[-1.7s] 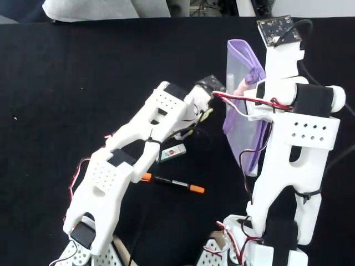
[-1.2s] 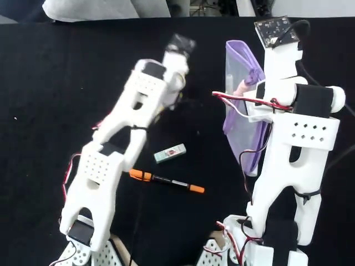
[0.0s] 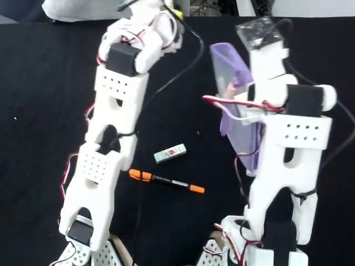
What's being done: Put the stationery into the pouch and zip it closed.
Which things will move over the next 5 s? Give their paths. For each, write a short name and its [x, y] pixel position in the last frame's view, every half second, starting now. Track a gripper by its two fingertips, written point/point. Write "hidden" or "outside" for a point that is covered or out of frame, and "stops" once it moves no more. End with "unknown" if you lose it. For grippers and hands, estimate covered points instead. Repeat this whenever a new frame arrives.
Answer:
translucent purple zipper pouch: [237, 108] [222, 113] [214, 117] [216, 118] [217, 123] [217, 129] stops
yellow pen: [175, 16] [178, 12] [180, 10] [178, 11] [175, 10] [172, 11] [173, 19] [181, 24] [189, 28] [179, 47] [143, 89]
left gripper: [172, 27]/[179, 27] [175, 23]/[182, 23] [177, 21]/[183, 20] [176, 22]/[183, 21] [174, 21]/[181, 20] [172, 22]/[178, 21] [172, 30]/[179, 29] [179, 37]/[187, 35] [186, 43]/[195, 42] [182, 45]/[192, 42] [160, 40]/[174, 35]
right gripper: [244, 97]/[252, 94] [227, 104]/[235, 99] [217, 109]/[225, 104] [218, 111]/[226, 106] [218, 115]/[226, 110] [217, 119]/[226, 113] [217, 119]/[226, 113] [217, 117]/[226, 112] [217, 116]/[226, 110] stops

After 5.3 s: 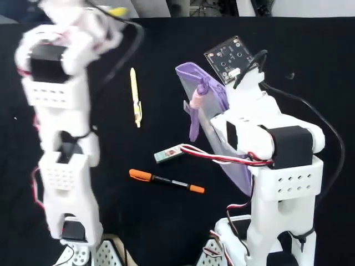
translucent purple zipper pouch: [219, 129] [209, 90] [202, 87] [204, 100] [203, 103] [202, 103] [202, 103] [202, 103] [202, 103] [197, 105] [192, 108]
yellow pen: [136, 98] [136, 98] [136, 98] [136, 98] [136, 98] [136, 98] [136, 98] [128, 94] [121, 91] [119, 67] [117, 42]
left gripper: [103, 30]/[118, 24] [66, 46]/[78, 42] [77, 57]/[89, 54] [114, 65]/[125, 63] [128, 77]/[140, 76] [131, 96]/[144, 97] [133, 98]/[144, 98] [125, 95]/[134, 96] [118, 93]/[124, 94] [116, 70]/[122, 69] [114, 47]/[121, 45]
right gripper: [217, 114]/[226, 109] [210, 81]/[219, 78] [204, 76]/[214, 74] [206, 84]/[217, 82] [205, 84]/[216, 82] [205, 84]/[216, 82] [205, 84]/[216, 82] [205, 84]/[216, 82] [205, 84]/[216, 82] [200, 88]/[211, 87] [195, 93]/[207, 92]

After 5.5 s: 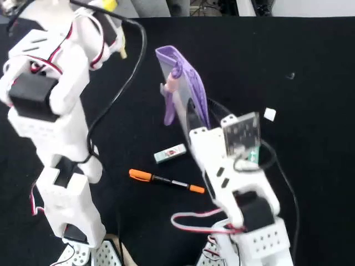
translucent purple zipper pouch: [187, 110] [178, 118] [175, 122] [179, 121] [183, 122] [187, 120] [192, 117] [197, 115] [200, 118] [201, 121] [201, 124]
yellow pen: [115, 18] [128, 22] [142, 25] [137, 29] [154, 32] [149, 30] [145, 28] [141, 25] [147, 16] [154, 21] [162, 28]
left gripper: [112, 23]/[119, 21] [125, 27]/[132, 24] [140, 30]/[146, 28] [136, 34]/[143, 32] [153, 38]/[159, 36] [148, 35]/[155, 33] [143, 32]/[150, 29] [139, 29]/[145, 26] [145, 22]/[152, 19] [153, 27]/[159, 24] [161, 36]/[167, 33]
right gripper: [190, 98]/[202, 97] [183, 113]/[197, 111] [181, 119]/[195, 116] [184, 118]/[200, 115] [186, 117]/[202, 115] [191, 114]/[207, 112] [196, 111]/[212, 110] [201, 108]/[216, 107] [203, 109]/[220, 108] [203, 107]/[220, 107] [203, 105]/[219, 106]

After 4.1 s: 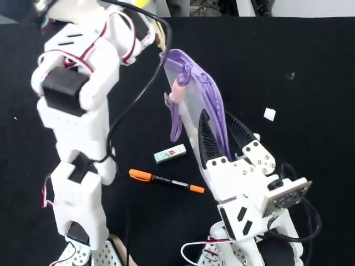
translucent purple zipper pouch: [201, 119] [201, 122] [201, 125] [201, 126] [200, 126] [198, 126] [199, 124] [202, 119] [205, 118] [206, 120] [204, 122]
yellow pen: [148, 14] [156, 22] [163, 30] [166, 34] [164, 33] [159, 32] [160, 35] [177, 94] [188, 133] stops
left gripper: [146, 21]/[153, 17] [154, 29]/[161, 26] [162, 38]/[169, 35] [166, 43]/[173, 40] [164, 42]/[170, 39] [159, 40]/[166, 37] [158, 41]/[166, 38] [146, 39]/[158, 34] [101, 33]/[113, 28] [39, 28]/[50, 23] [21, 33]/[32, 28]
right gripper: [204, 109]/[220, 109] [203, 107]/[220, 107] [203, 105]/[219, 105] [202, 103]/[219, 104] [202, 103]/[218, 103] [202, 103]/[217, 103] [203, 102]/[219, 102] [208, 101]/[223, 100] [210, 98]/[225, 99] [210, 96]/[224, 97] [207, 98]/[220, 99]

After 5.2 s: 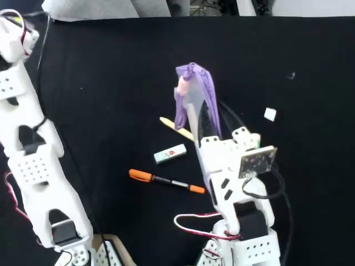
translucent purple zipper pouch: [202, 124] [192, 110] [181, 112] [170, 114] [165, 113] [164, 113] [165, 115] stops
left gripper: [25, 40]/[35, 36] [57, 97]/[65, 96] [57, 97]/[65, 97] [58, 98]/[65, 97] [57, 94]/[64, 93] [56, 93]/[63, 92] [55, 95]/[63, 94] [38, 93]/[45, 91] [61, 128]/[68, 127] [70, 151]/[77, 150] [79, 173]/[86, 173]
right gripper: [205, 100]/[217, 100] [202, 106]/[216, 101] [203, 122]/[218, 117] [204, 138]/[220, 132] [204, 156]/[221, 149] [205, 164]/[222, 157] stops

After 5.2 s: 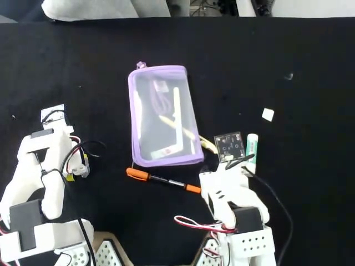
right gripper: [205, 165]/[222, 157] [205, 168]/[220, 161] [207, 175]/[218, 169] stops

